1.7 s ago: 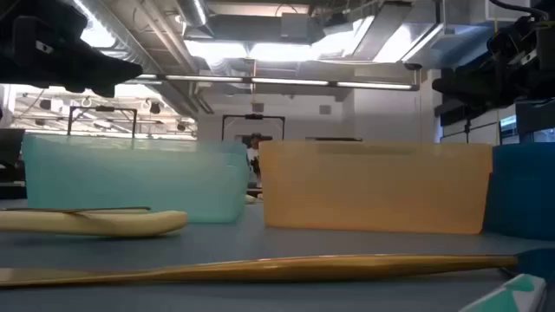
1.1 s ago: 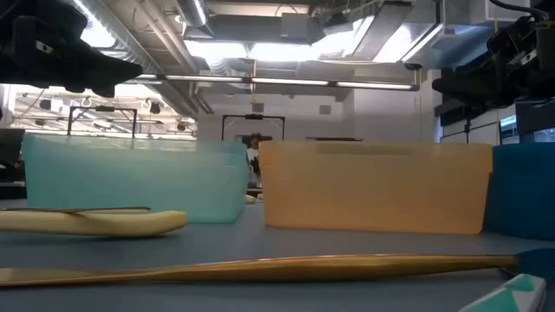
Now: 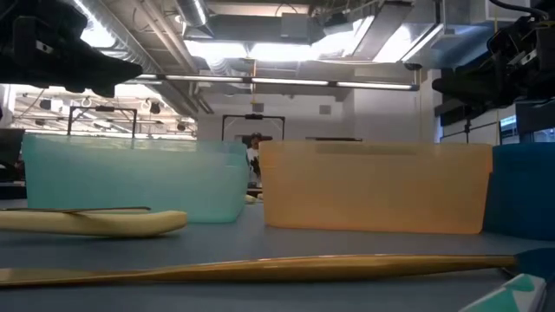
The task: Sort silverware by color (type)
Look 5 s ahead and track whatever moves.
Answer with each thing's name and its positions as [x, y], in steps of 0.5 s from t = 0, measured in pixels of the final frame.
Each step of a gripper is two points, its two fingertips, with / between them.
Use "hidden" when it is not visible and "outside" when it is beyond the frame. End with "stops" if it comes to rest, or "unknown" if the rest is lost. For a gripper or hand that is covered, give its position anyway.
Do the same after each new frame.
robot's right gripper: [434, 88]/[434, 88] [435, 80]/[432, 85] [435, 75]/[426, 94] [434, 63]/[425, 87] [433, 31]/[430, 59] [412, 48]/[424, 68] [413, 67]/[436, 76] [416, 115]/[442, 121] [423, 154]/[450, 154] [429, 182]/[455, 178] [429, 200]/[454, 195]

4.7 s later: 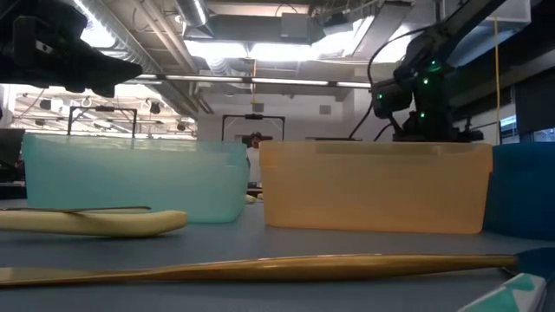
robot's right gripper: [431, 190]/[457, 186] [431, 206]/[454, 200] [433, 212]/[455, 206] [433, 212]/[450, 208] [432, 212]/[444, 210] [433, 212]/[440, 210] [435, 211]/[439, 211] [437, 211]/[440, 211] [442, 203]/[445, 202] [450, 185]/[453, 184] [448, 168]/[452, 168]

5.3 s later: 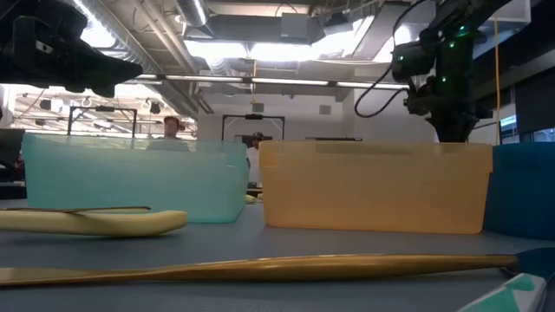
knife with pale yellow handle: hidden hidden [463, 126] [486, 119] hidden hidden hidden hidden hidden hidden hidden
robot's right gripper: [448, 157]/[451, 157] [443, 140]/[447, 141] [461, 129]/[465, 131] [491, 120]/[496, 123] [541, 146]/[548, 148] [545, 173]/[553, 175] outside outside outside stops

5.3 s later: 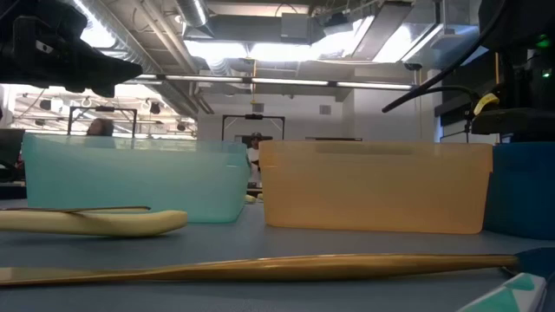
robot's left gripper: [140, 70]/[140, 70] [140, 70]/[140, 70] [142, 54]/[140, 51] [143, 35]/[135, 25] [150, 7]/outside [172, 18]/[156, 2] [137, 31]/[102, 9] [48, 111]/outside [45, 172]/outside [42, 167]/outside [19, 192]/outside
robot's right gripper: [549, 216]/outside [543, 216]/outside [549, 216]/outside [528, 159]/outside [476, 123]/[499, 127] [460, 115]/[482, 124] [444, 112]/[459, 119] [430, 107]/[440, 113] [415, 97]/[420, 104] stops

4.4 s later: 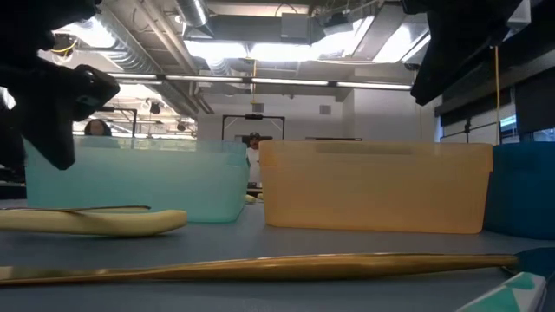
gold metal knife: [62, 210] [57, 209] [53, 208] [50, 207] [55, 207] [61, 207] [67, 179] [74, 149] [83, 84] [127, 31] [173, 36]
translucent mint green bin: [136, 179] [142, 179] [149, 179] [154, 179] stops
robot's left gripper: [55, 168]/[3, 166] [7, 188]/outside [39, 186]/outside [17, 232]/outside [10, 235]/outside [7, 236]/outside outside [13, 221]/[4, 222] [70, 87]/[65, 84] [157, 10]/[157, 6] [192, 38]/[193, 34]

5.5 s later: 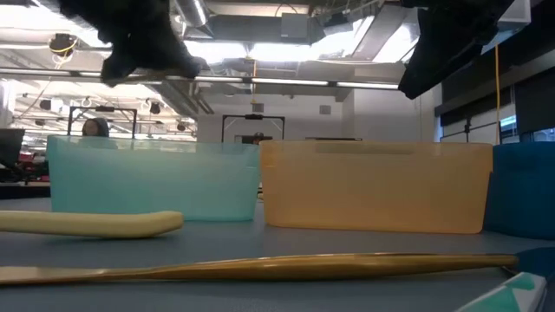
gold metal knife: [172, 75] [154, 115] [157, 130] hidden hidden hidden hidden hidden hidden hidden hidden
robot's left gripper: [195, 77]/[196, 75] [173, 122]/[175, 120] [175, 138]/[177, 136] [181, 169]/[183, 167] [178, 175]/[182, 171] [178, 175]/[182, 171] [178, 175]/[182, 171] [181, 164]/[185, 161] [189, 123]/[192, 118] [199, 90]/[201, 86] [205, 97]/[207, 95]
robot's right gripper: [402, 91]/[409, 97] [400, 90]/[407, 96] [397, 89]/[404, 94] [396, 89]/[404, 94] [396, 89]/[404, 94] [396, 89]/[404, 94] [396, 89]/[404, 94] [397, 89]/[405, 94] [398, 81]/[403, 86] [384, 104]/[382, 104] [375, 127]/[366, 123]

